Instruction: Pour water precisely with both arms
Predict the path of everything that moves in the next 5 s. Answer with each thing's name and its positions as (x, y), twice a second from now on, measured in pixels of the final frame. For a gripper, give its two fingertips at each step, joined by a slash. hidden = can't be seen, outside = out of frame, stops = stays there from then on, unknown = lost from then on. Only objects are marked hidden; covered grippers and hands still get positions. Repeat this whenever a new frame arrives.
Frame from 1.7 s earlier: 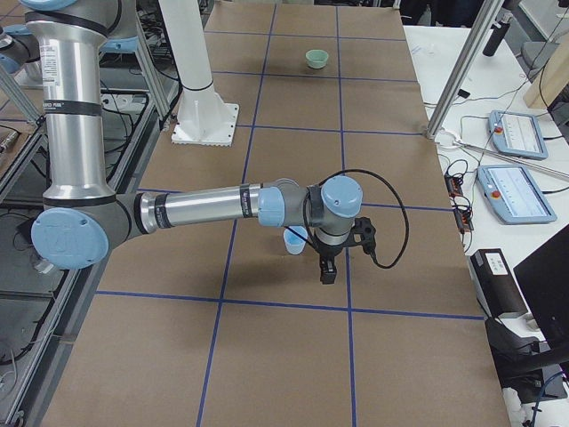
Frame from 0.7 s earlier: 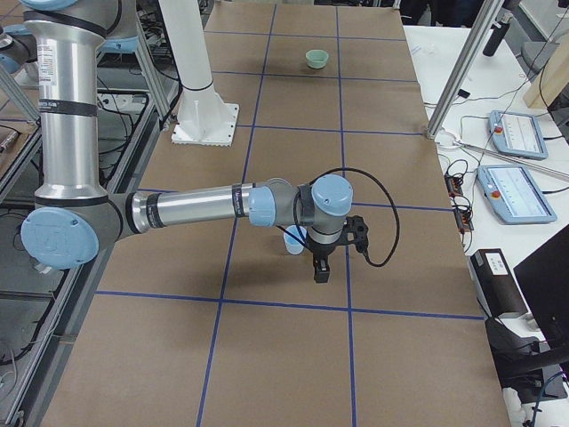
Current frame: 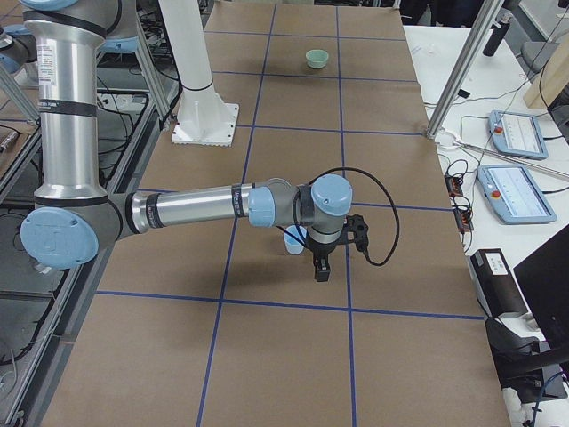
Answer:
green bowl: (317, 59) (317, 59) (317, 59) (317, 59) (315, 59) (313, 59) (316, 70) (320, 86) (324, 102) (326, 117) (326, 122)
robot's left gripper: (317, 8)/(315, 14) (314, 29)/(313, 36) (321, 39)/(320, 46) (321, 46)/(320, 53) (318, 49)/(317, 56) (313, 55)/(313, 57) (318, 58)/(319, 59) (318, 76)/(319, 76) (325, 102)/(325, 102) (324, 114)/(324, 114) (324, 118)/(324, 118)

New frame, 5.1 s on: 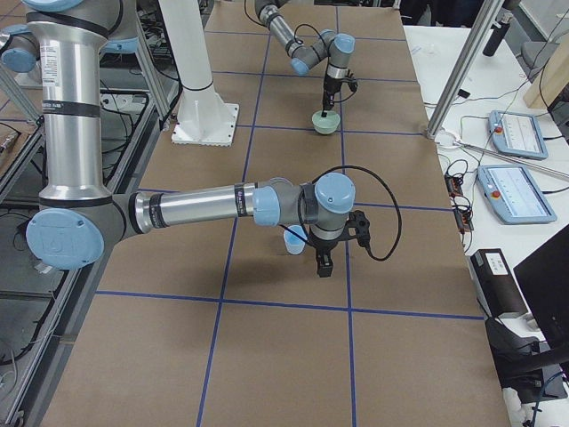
robot's left gripper: (324, 118)/(324, 118) (324, 115)/(325, 119) (328, 92)/(331, 98) (324, 77)/(327, 82) stops
robot's right gripper: (316, 243)/(321, 272) (316, 243)/(321, 272) (316, 243)/(324, 271) (303, 232)/(317, 256) (286, 225)/(300, 248) (287, 224)/(299, 248) (283, 227)/(296, 249) (280, 230)/(292, 252) (279, 231)/(291, 252) (281, 233)/(293, 254) (285, 235)/(297, 255)

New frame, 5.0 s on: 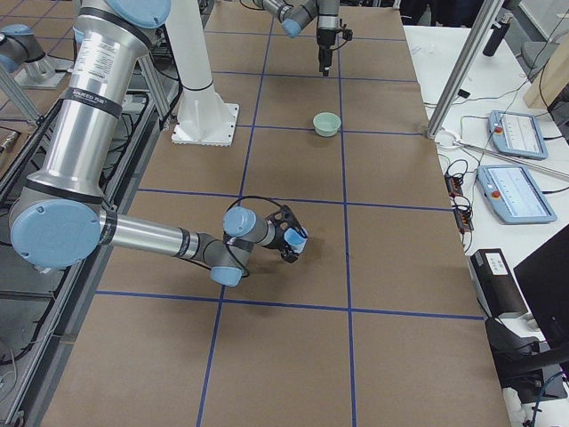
light blue cup: (295, 240) (295, 240) (295, 240) (297, 238) (300, 235) (303, 230) (313, 192) (324, 153) (331, 124) (330, 121) (328, 117)
robot's left gripper: (322, 74)/(326, 78) (322, 75)/(326, 79) (322, 74)/(326, 78) (322, 74)/(326, 78) (322, 74)/(326, 78) (322, 74)/(326, 78) (326, 71)/(330, 75) (332, 62)/(334, 68) (335, 55)/(336, 61) stops
robot's right gripper: (285, 235)/(297, 255) (288, 235)/(300, 255) (288, 236)/(301, 256) (289, 234)/(302, 254) (291, 232)/(304, 250) (300, 226)/(310, 240) (334, 189)/(344, 201) (340, 142)/(349, 150) (327, 122)/(336, 124) (326, 118)/(336, 117) (325, 122)/(336, 117)

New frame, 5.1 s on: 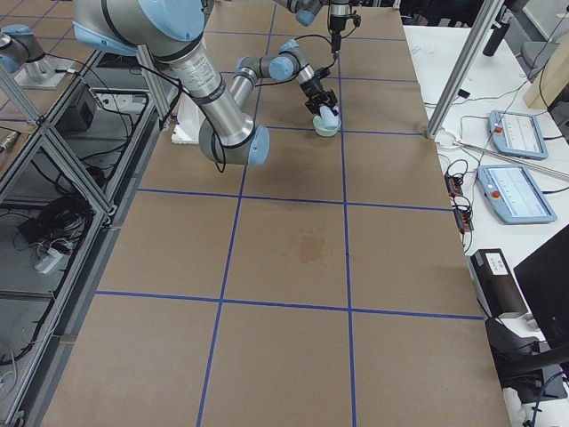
light blue cup: (328, 117) (328, 114) (327, 113) (327, 112) (327, 112) (329, 122) (331, 134) (332, 164) (324, 198) (314, 233) (312, 242)
robot's right gripper: (325, 123)/(336, 117) (325, 121)/(336, 114) (324, 120)/(335, 111) (324, 120)/(335, 110) (325, 118)/(336, 109) (327, 123)/(336, 117) (330, 134)/(338, 135) (332, 159)/(338, 168) (317, 198)/(321, 213) (313, 227)/(315, 243) (312, 239)/(313, 256)

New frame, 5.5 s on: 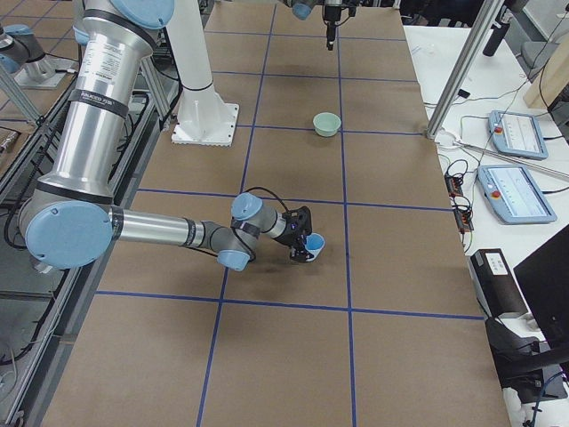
green bowl: (326, 125) (326, 125) (326, 125) (326, 125) (326, 125) (326, 125) (326, 125) (326, 125) (326, 125) (325, 114) (324, 89)
robot's left gripper: (329, 49)/(330, 52) (329, 49)/(330, 52) (328, 48)/(330, 51) (326, 45)/(328, 48) (327, 47)/(328, 50) (328, 68)/(330, 75) (328, 96)/(329, 105) (324, 107)/(325, 117) (323, 112)/(324, 119) (324, 116)/(324, 116) (327, 92)/(327, 92)
robot's right gripper: (311, 240)/(312, 258) (308, 244)/(309, 264) (305, 243)/(307, 267) (303, 239)/(305, 264) (318, 234)/(320, 262) (339, 236)/(343, 266) (339, 237)/(342, 267) (338, 238)/(345, 269) (339, 237)/(346, 267) stops

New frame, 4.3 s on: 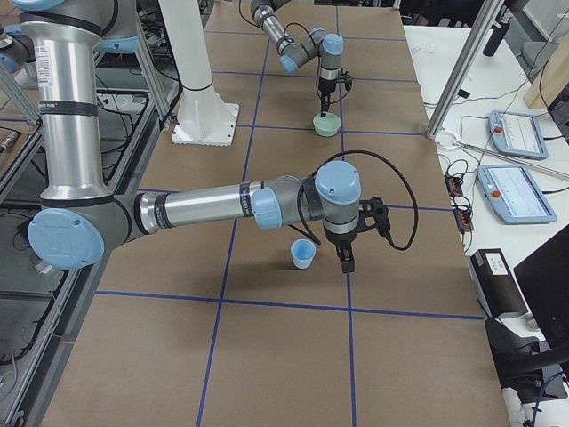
green bowl: (326, 125) (324, 100) (322, 77) (317, 68) (312, 59) (307, 50) stops
robot's left gripper: (323, 115)/(324, 118) (328, 107)/(328, 108) (321, 68)/(321, 68) (312, 44)/(312, 44) (307, 42)/(307, 43) (310, 33)/(310, 38) (318, 9)/(315, 15) outside/(315, 4) stops
robot's right gripper: (339, 236)/(346, 266) (337, 234)/(345, 264) (338, 233)/(345, 263) (337, 234)/(344, 264) (334, 235)/(342, 265) (333, 234)/(340, 264) (328, 240)/(334, 270) (322, 250)/(326, 281) (325, 247)/(329, 277) (328, 244)/(331, 274) (332, 244)/(336, 274)

